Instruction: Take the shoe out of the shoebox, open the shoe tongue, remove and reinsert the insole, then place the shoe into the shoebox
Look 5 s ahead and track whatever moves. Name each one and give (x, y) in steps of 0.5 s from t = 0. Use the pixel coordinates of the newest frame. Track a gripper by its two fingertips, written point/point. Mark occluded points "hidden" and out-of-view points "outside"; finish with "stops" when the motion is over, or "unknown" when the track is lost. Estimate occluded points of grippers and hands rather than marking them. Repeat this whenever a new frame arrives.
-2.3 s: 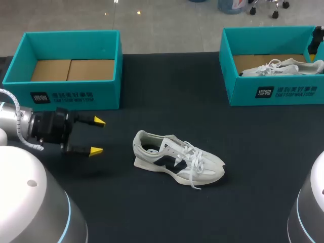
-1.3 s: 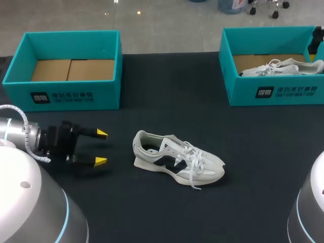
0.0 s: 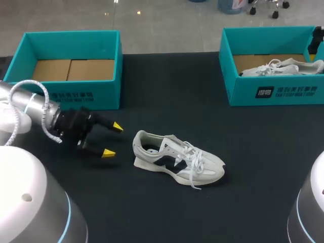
white sneaker with black logo: (178, 159) (178, 159) (178, 159) (178, 159) (178, 159) (178, 159) (177, 157) (169, 153) stops
black insole with white logo: (178, 161) (178, 161) (178, 161) (178, 161) (178, 161) (179, 161) (178, 160) (170, 156) stops
robot's left gripper: (120, 134)/(114, 154) (130, 129)/(121, 149) (139, 133)/(127, 151) (146, 137)/(134, 155) (152, 139)/(139, 157) (155, 143)/(144, 159) (152, 144)/(144, 159) (140, 141)/(135, 157) (139, 146)/(137, 162) (138, 150)/(136, 166) (138, 150)/(136, 166)

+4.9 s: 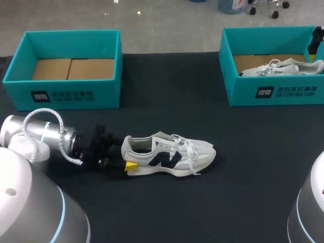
robot's right gripper: (312, 61)/outside (296, 59)/outside (265, 81)/(295, 82) (260, 84)/(290, 84) (242, 89)/(272, 92) (213, 110)/(244, 112) (182, 133)/(213, 134) (160, 149)/(190, 147) (145, 150)/(173, 147) (141, 149)/(167, 145) (154, 147)/(177, 141)

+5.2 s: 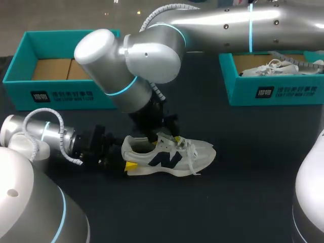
robot's right gripper: (161, 145)/(177, 141) (176, 135)/(177, 135) (199, 130)/(200, 130) (209, 138)/(209, 138) (210, 146)/(216, 147) (200, 137)/(225, 140) (185, 126)/(213, 124) (174, 130)/(200, 116) (172, 136)/(192, 115) (160, 134)/(164, 124) (157, 133)/(157, 133)

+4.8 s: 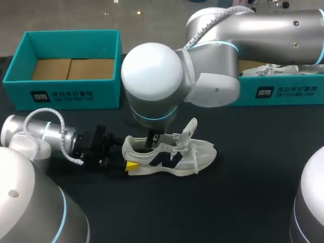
robot's right gripper: (157, 132)/(157, 132) (154, 134)/(154, 134) (154, 141)/(154, 141) (160, 148)/(160, 148) (161, 151)/(161, 151) (160, 154)/(162, 147) (158, 159)/(160, 152) (160, 156)/(160, 156) (166, 156)/(166, 156) (166, 149)/(166, 149) (160, 155)/(162, 151)

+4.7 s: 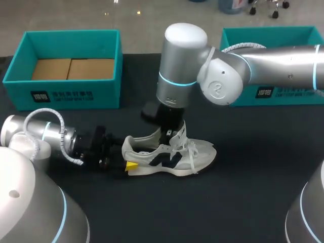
black insole with white logo: (170, 156) (170, 156) (169, 157) (169, 157) (170, 156) (171, 152) (171, 150) (166, 149) (157, 146) (151, 144) (151, 144)
robot's right gripper: (164, 150)/(164, 150) (158, 157)/(161, 150) (153, 158)/(157, 149) (155, 158)/(156, 155) (159, 154)/(159, 154) (163, 148)/(163, 148) (167, 142)/(167, 142) (158, 139)/(158, 139) (146, 133)/(146, 133) (141, 135)/(141, 132) (145, 139)/(145, 135)

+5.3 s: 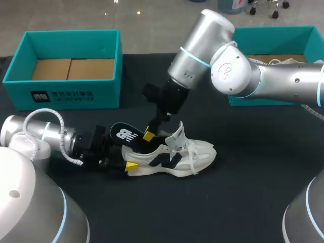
black insole with white logo: (151, 144) (146, 135) (141, 120) (139, 105) (140, 106) (140, 100) (143, 80) (155, 68) (162, 66) (175, 63) (192, 62)
robot's right gripper: (146, 140)/(146, 138) (143, 130)/(143, 130) (138, 114)/(139, 114) (135, 96)/(135, 95) (136, 96)/(136, 96) (136, 94)/(137, 94) (139, 69)/(139, 69) (152, 55)/(152, 55) (165, 55)/(165, 55) (171, 52)/(171, 52) (194, 48)/(194, 49)

